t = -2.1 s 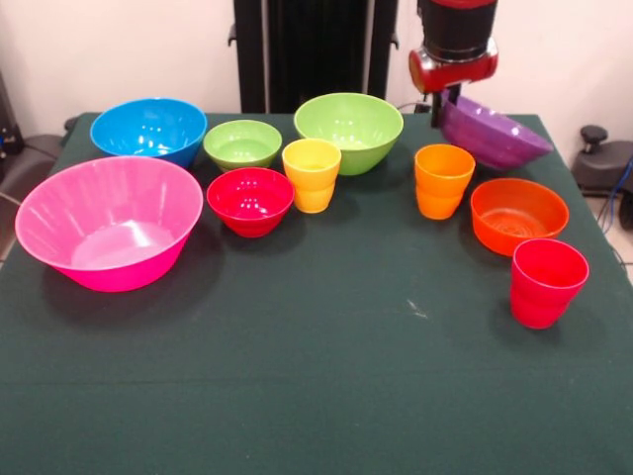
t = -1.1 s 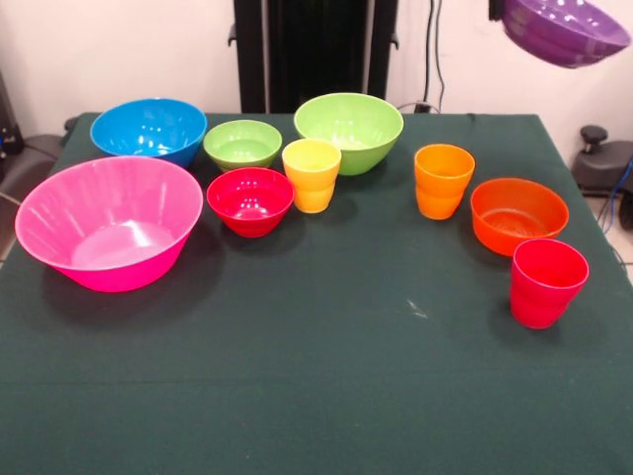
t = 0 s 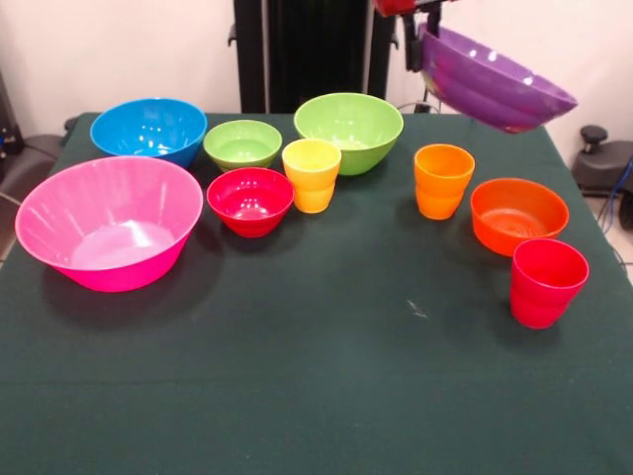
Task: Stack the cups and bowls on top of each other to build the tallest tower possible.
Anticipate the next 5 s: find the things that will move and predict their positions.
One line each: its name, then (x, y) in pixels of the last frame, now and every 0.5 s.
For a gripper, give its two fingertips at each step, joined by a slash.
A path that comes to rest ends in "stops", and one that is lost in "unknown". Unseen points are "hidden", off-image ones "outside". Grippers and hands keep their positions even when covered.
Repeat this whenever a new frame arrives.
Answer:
purple bowl: (496, 79) (469, 114) (438, 175) (406, 208) (360, 226) (351, 254) (397, 267) (419, 277) (408, 289) (380, 297) (358, 300)
gripper: (433, 62)/(433, 62) (398, 91)/(398, 91) (369, 162)/(369, 162) (348, 197)/(348, 197) (294, 220)/(294, 220) (285, 254)/(285, 254) (327, 267)/(327, 267) (374, 279)/(374, 279) (351, 288)/(351, 288) (319, 297)/(319, 297) (298, 298)/(298, 298)

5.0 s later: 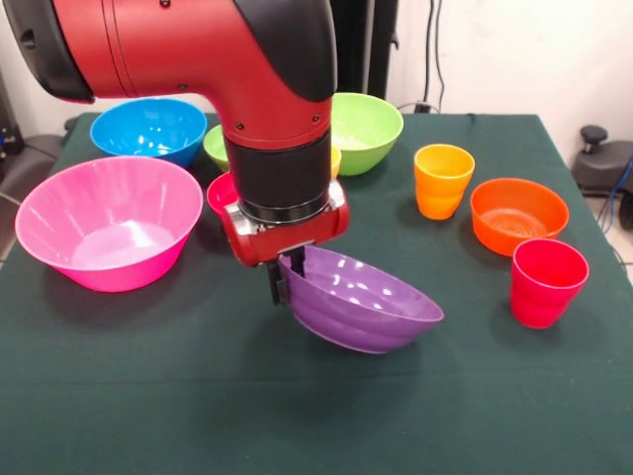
purple bowl: (358, 300) (332, 315) (315, 327) (327, 323) (325, 328) stops
gripper: (298, 298)/(298, 298) (304, 292)/(266, 305) (306, 290)/(267, 304) (349, 204)/(314, 218) (394, 145)/(363, 159) (415, 164)/(386, 178) (431, 179)/(404, 191) (421, 168)/(394, 181) (408, 155)/(381, 167) (421, 151)/(396, 164) (442, 152)/(418, 165)

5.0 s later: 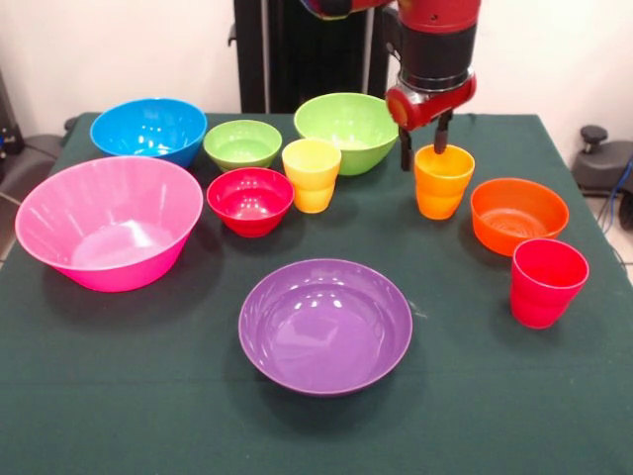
orange cup: (442, 180) (442, 179) (433, 167) (432, 163) (431, 172) (441, 182) (448, 185) (448, 185) (450, 182) (450, 178) (438, 171)
gripper: (442, 152)/(418, 165) (439, 159)/(415, 172) (428, 160)/(406, 172) (428, 160)/(405, 171) (434, 159)/(407, 168) (445, 155)/(415, 164) (447, 158)/(418, 168) (458, 164)/(429, 173) (454, 167)/(427, 176) (433, 168)/(406, 176) (422, 175)/(395, 182)

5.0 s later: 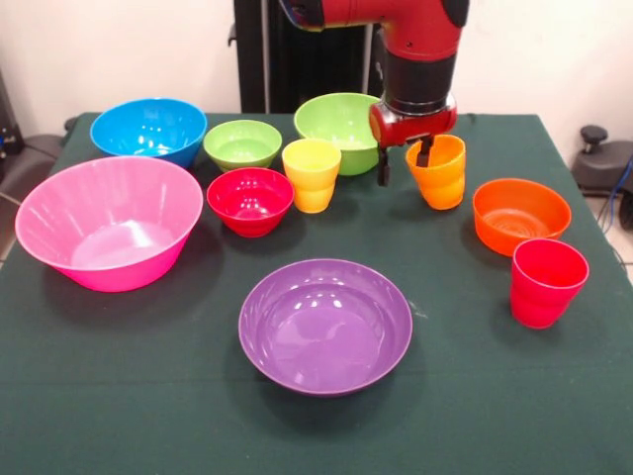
orange cup: (438, 171) (428, 172) (434, 173) (451, 178) (449, 179) (448, 180) (448, 180) (454, 179) (456, 177) (452, 170) (426, 151)
gripper: (423, 174)/(396, 181) (418, 182)/(392, 188) (420, 182)/(394, 189) (437, 180)/(409, 188) (439, 178)/(410, 186) (438, 180)/(409, 187) (443, 179)/(416, 187) (438, 180)/(431, 182) (436, 179)/(436, 179) (436, 176)/(436, 176) (411, 150)/(411, 150)

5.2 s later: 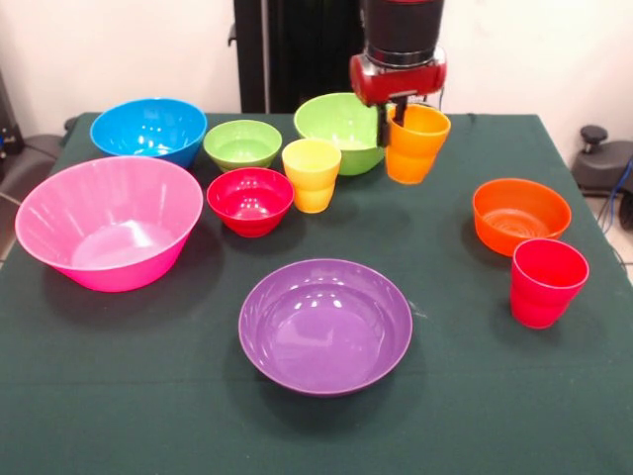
orange cup: (415, 142) (397, 158) (392, 180) (385, 200) (346, 233) (339, 260) (346, 275) (351, 281) (342, 290) (332, 303) (330, 310)
gripper: (400, 144)/(400, 144) (373, 157)/(373, 157) (367, 180)/(367, 180) (362, 199)/(362, 199) (322, 231)/(322, 231) (310, 264)/(310, 264) (324, 280)/(324, 280) (328, 283)/(328, 283) (323, 292)/(323, 292) (306, 313)/(306, 313) (308, 318)/(308, 318)

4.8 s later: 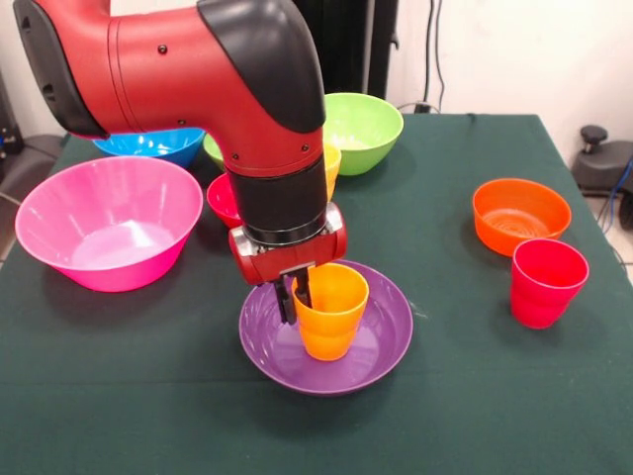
gripper: (304, 317)/(304, 317) (307, 318)/(307, 318) (307, 317)/(307, 317) (307, 315)/(307, 315) (329, 305)/(292, 317) (335, 278)/(299, 291) (327, 174)/(289, 186) (345, 113)/(306, 123) (428, 131)/(395, 143) (464, 143)/(432, 154) (462, 163)/(432, 174)

